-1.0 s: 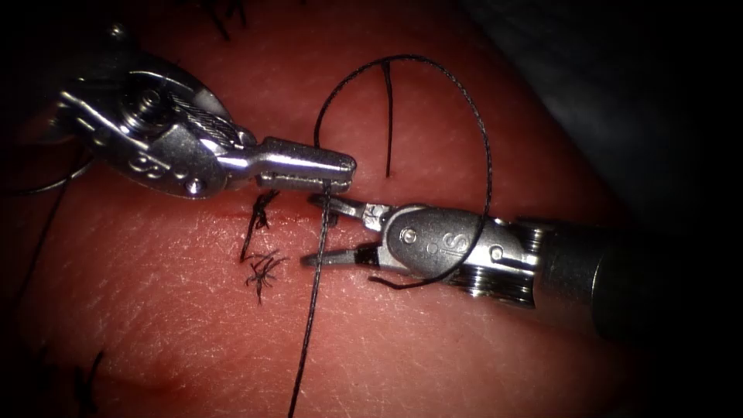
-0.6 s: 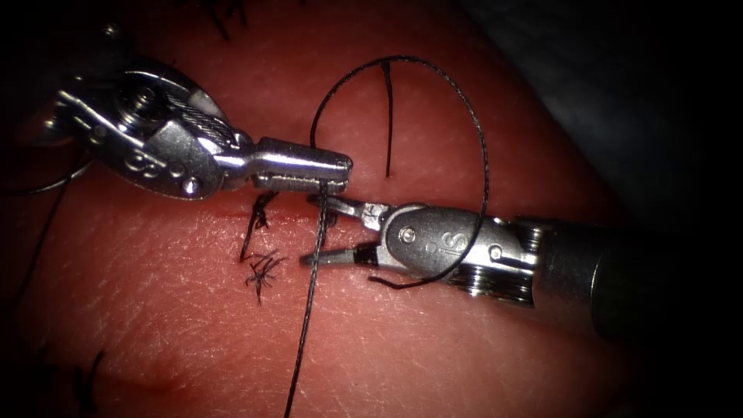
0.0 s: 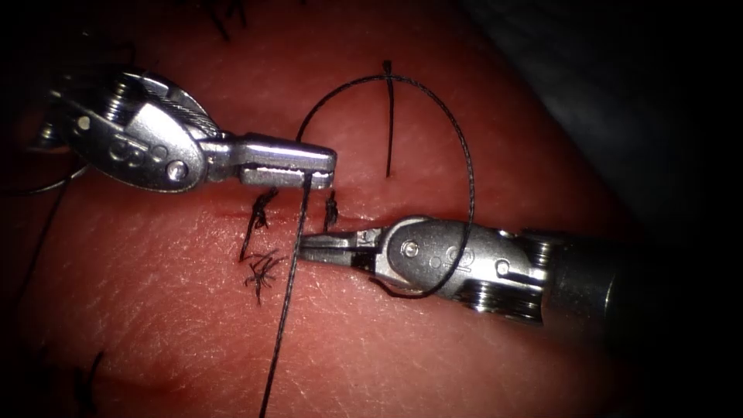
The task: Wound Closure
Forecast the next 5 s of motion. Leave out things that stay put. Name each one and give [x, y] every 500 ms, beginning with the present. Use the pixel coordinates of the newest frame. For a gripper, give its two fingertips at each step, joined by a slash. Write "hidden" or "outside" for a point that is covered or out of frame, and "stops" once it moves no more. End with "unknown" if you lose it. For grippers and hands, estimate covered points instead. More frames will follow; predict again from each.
black suture thread: [339, 195] [326, 201] [335, 213] [344, 224] [356, 235] [364, 236] [365, 240] [360, 236] [353, 224] [349, 225] [349, 231]
left gripper: [336, 159]/[332, 181] [310, 157]/[308, 176] [321, 192]/[316, 208] [332, 226]/[325, 240] [349, 278]/[341, 294] [358, 306]/[349, 323] [362, 305]/[351, 323] [385, 217]/[377, 239] [395, 110]/[388, 128] [369, 123]/[360, 141] [350, 169]/[341, 187]
right gripper: [300, 240]/[298, 253] [306, 242]/[305, 256] [309, 223]/[307, 237] [312, 204]/[309, 218] [321, 140]/[308, 208] [336, 113]/[318, 194] [319, 137]/[303, 214] [312, 164]/[300, 242] [304, 204]/[307, 283] [310, 226]/[321, 307] [322, 213]/[333, 288]

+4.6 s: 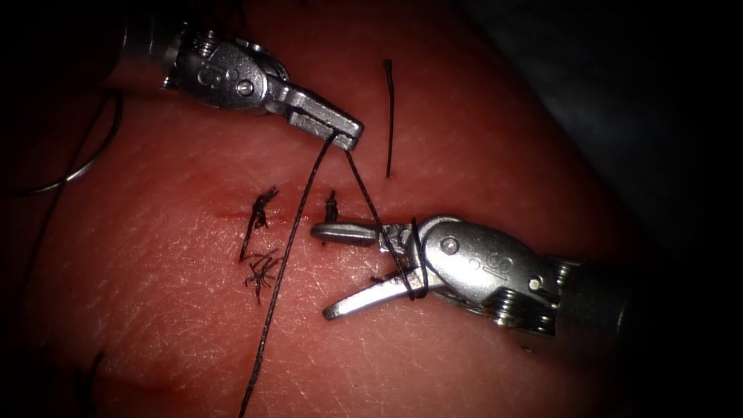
black suture thread: [348, 225] [350, 233] [360, 239] [378, 241] [381, 239] [377, 240] [375, 232] [374, 222] [373, 211] stops
left gripper: [361, 129]/[352, 146] [347, 184]/[337, 201] [355, 237]/[345, 253] [389, 276]/[381, 291] [396, 282]/[389, 298] [386, 261]/[380, 277] [387, 234]/[381, 249] [390, 205]/[384, 220] [393, 176]/[387, 191] stops
right gripper: [312, 231]/[325, 313] [326, 206]/[335, 279] [337, 183]/[342, 251] [343, 167]/[338, 230] [358, 158]/[334, 212] [383, 148]/[343, 203] [386, 129]/[343, 180] [384, 108]/[341, 154] [382, 87]/[338, 127] [376, 93]/[345, 122] [368, 106]/[353, 121]

